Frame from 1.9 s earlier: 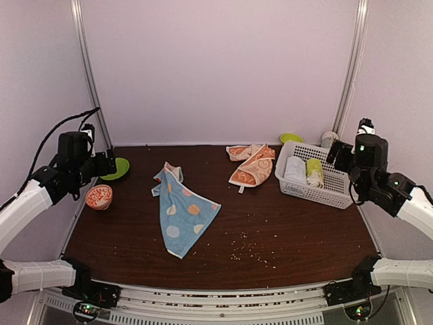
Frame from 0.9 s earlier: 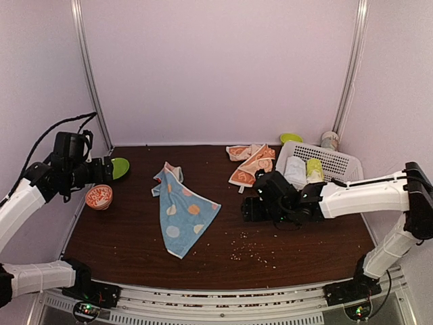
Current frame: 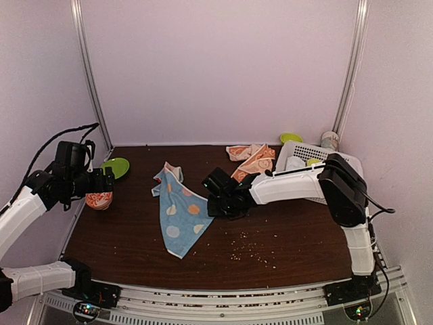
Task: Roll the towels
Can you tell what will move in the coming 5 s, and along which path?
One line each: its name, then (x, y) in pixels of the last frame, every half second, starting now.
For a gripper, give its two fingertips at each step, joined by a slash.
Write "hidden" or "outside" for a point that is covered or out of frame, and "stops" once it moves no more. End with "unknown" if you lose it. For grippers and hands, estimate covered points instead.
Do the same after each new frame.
blue polka-dot towel: (183, 211) (183, 211) (184, 212) (184, 212) (184, 212) (185, 212) (185, 212) (217, 224) (247, 240) (252, 241) (257, 240)
robot's left gripper: (88, 179)/(114, 177) (88, 179)/(114, 177) (88, 178)/(114, 176) (91, 180)/(116, 179) (91, 180)/(116, 178) (93, 180)/(118, 179) (92, 180)/(117, 178) (98, 180)/(121, 179) (143, 192)/(165, 198) (185, 174)/(207, 179) (191, 187)/(208, 192)
robot's right gripper: (212, 209)/(222, 209) (217, 211)/(218, 212) (232, 203)/(232, 203) (232, 216)/(246, 213) (217, 208)/(232, 207) (217, 206)/(228, 205) (223, 207)/(223, 207) (255, 213)/(256, 213) (295, 239)/(295, 239) (298, 233)/(299, 233) (307, 228)/(307, 228)

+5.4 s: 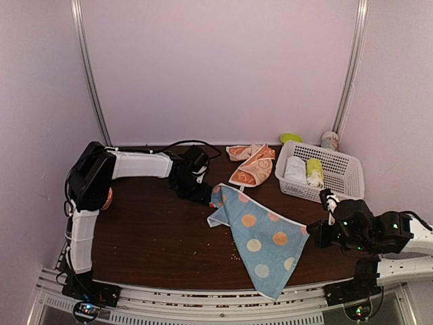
blue polka-dot towel: (260, 240) (260, 240) (261, 237) (262, 232) (216, 196) (219, 207) (218, 208) (222, 217) (219, 217) (221, 233) (219, 231)
robot's left gripper: (194, 199)/(210, 202) (197, 198)/(212, 201) (206, 201)/(206, 201) (194, 190)/(195, 190) (147, 153)/(147, 153) (117, 162)/(118, 162) (115, 166)/(115, 166) (135, 184)/(136, 184) (126, 175)/(126, 175) (137, 183)/(137, 183) (141, 191)/(141, 191)
robot's right gripper: (308, 228)/(308, 228) (308, 229)/(308, 229) (308, 228)/(308, 228) (308, 216)/(308, 216) (291, 170)/(291, 170) (314, 174)/(314, 174) (324, 172)/(324, 172) (309, 187)/(309, 187) (311, 186)/(311, 186) (303, 183)/(303, 183) (291, 197)/(291, 197)

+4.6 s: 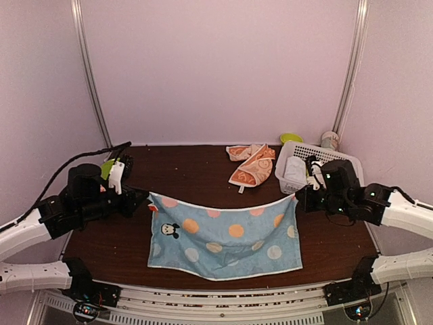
blue polka-dot towel: (224, 239) (217, 228) (221, 225) (221, 229) (220, 234) (219, 239) stops
robot's left gripper: (147, 192)/(147, 192) (142, 191)/(142, 191) (147, 193)/(147, 193) (146, 197)/(146, 197) (144, 207)/(144, 207) (142, 215)/(142, 215) (143, 225)/(143, 225) (141, 231)/(142, 231) (136, 238)/(151, 240) (135, 228)/(150, 226) (138, 236)/(150, 234)
robot's right gripper: (296, 194)/(296, 194) (290, 196)/(290, 196) (296, 186)/(296, 186) (297, 199)/(297, 199) (293, 213)/(293, 213) (293, 222)/(293, 222) (296, 226)/(296, 226) (295, 232)/(295, 232) (285, 242)/(299, 239) (281, 232)/(297, 232) (289, 240)/(299, 241)

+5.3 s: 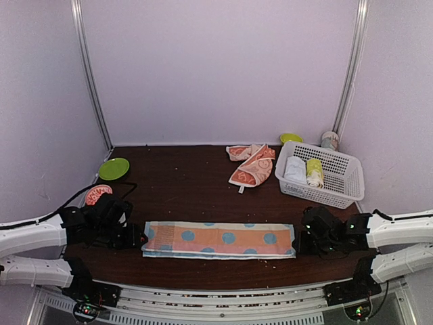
robot's left gripper: (135, 241)/(147, 240) (137, 247)/(147, 246) (142, 248)/(148, 247) (144, 246)/(144, 246) (144, 252)/(144, 252) (144, 255)/(144, 255) (144, 255)/(144, 255) (144, 253)/(144, 253) stops

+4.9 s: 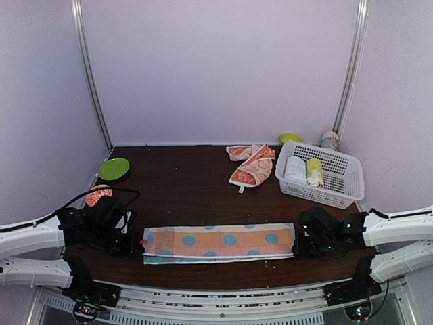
blue polka-dot towel: (219, 244) (223, 246) (224, 248) (226, 249) (227, 250) (227, 249) (227, 248) stops
robot's left gripper: (143, 251)/(144, 251) (145, 251)/(145, 251) (151, 266)/(151, 266) (143, 268)/(158, 269) (173, 233)/(174, 233) (167, 241)/(167, 241) (163, 234)/(167, 234) (166, 228)/(172, 228) (167, 243)/(167, 243) (165, 244)/(166, 244) (163, 243)/(168, 243)
robot's right gripper: (293, 249)/(293, 249) (299, 247)/(299, 247) (301, 248)/(301, 248) (296, 251)/(311, 251) (282, 226)/(292, 227) (278, 230)/(287, 231) (279, 223)/(292, 226) (289, 233)/(300, 236) (287, 225)/(295, 227) (290, 223)/(299, 226) (294, 219)/(307, 224)

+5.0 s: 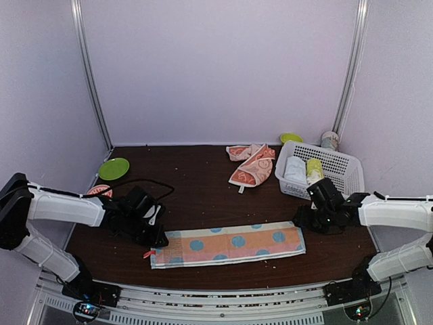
blue polka-dot towel: (227, 245) (227, 245) (227, 245) (234, 246) (233, 244) (220, 246) (214, 247) (207, 247) (204, 247) stops
robot's left gripper: (163, 243)/(168, 243) (162, 229)/(172, 229) (152, 225)/(163, 226) (150, 224)/(161, 225) (156, 225)/(166, 226) (154, 226)/(164, 227) (147, 230)/(156, 230) (141, 233)/(150, 233) (139, 235)/(148, 235) stops
robot's right gripper: (293, 220)/(307, 224) (298, 240)/(310, 243) (297, 246)/(300, 246) (307, 232)/(307, 232) (300, 223)/(300, 223) (249, 227)/(250, 227) (215, 233)/(216, 233) (199, 239)/(199, 239) (190, 242)/(191, 242) (180, 241)/(180, 241) (161, 250)/(174, 247)

